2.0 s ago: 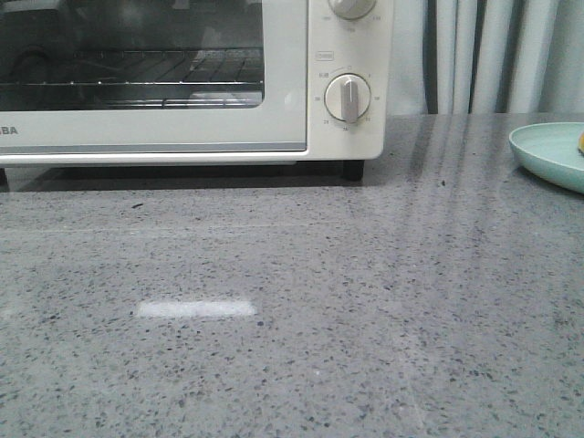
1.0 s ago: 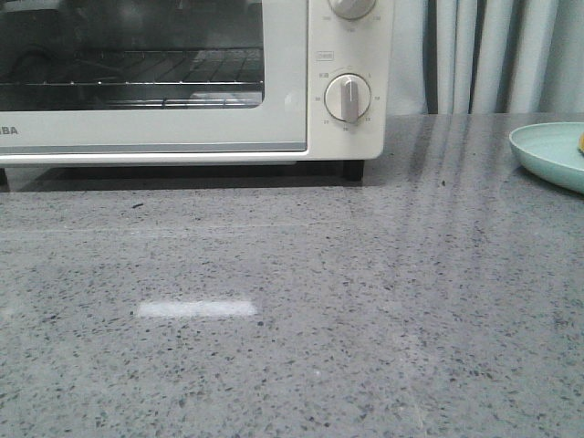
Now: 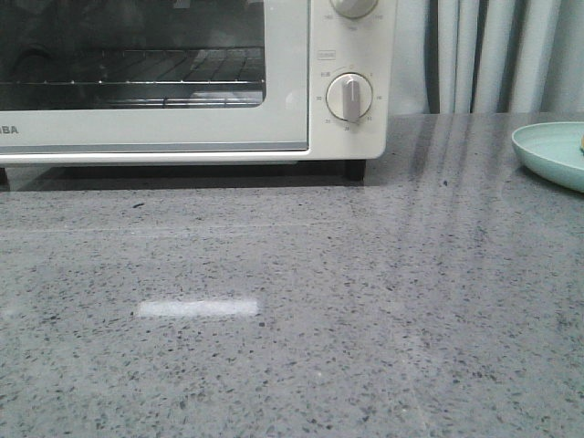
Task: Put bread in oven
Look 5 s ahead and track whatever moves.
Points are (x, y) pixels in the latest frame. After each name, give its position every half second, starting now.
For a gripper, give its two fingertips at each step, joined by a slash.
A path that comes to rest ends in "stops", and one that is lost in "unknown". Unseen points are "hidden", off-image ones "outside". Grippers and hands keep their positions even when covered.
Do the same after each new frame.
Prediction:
oven door with glass window: (151, 75) (151, 75) (151, 75) (151, 75) (151, 75) (151, 75) (152, 77) (150, 182) (150, 203) stops
wire oven rack: (151, 68) (151, 68) (151, 68) (151, 68) (151, 68) (151, 68) (151, 59) (150, 82) (148, 89) stops

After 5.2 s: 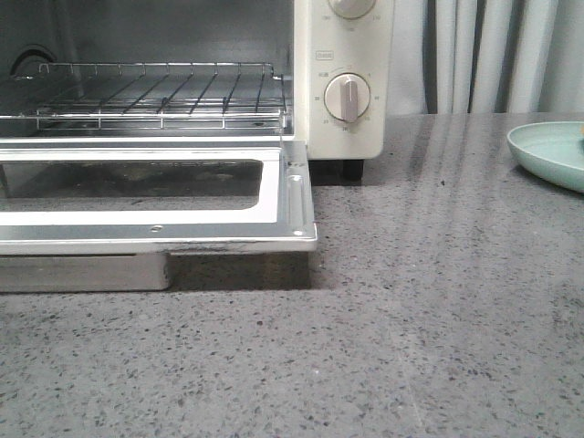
golden croissant bread: (582, 130) (566, 32) hidden (68, 37) (88, 48) (108, 59) (116, 64) stops
black gripper: outside outside outside (108, 73)/(135, 58) (112, 55)/(157, 45) (116, 37)/(180, 33) outside outside outside outside outside

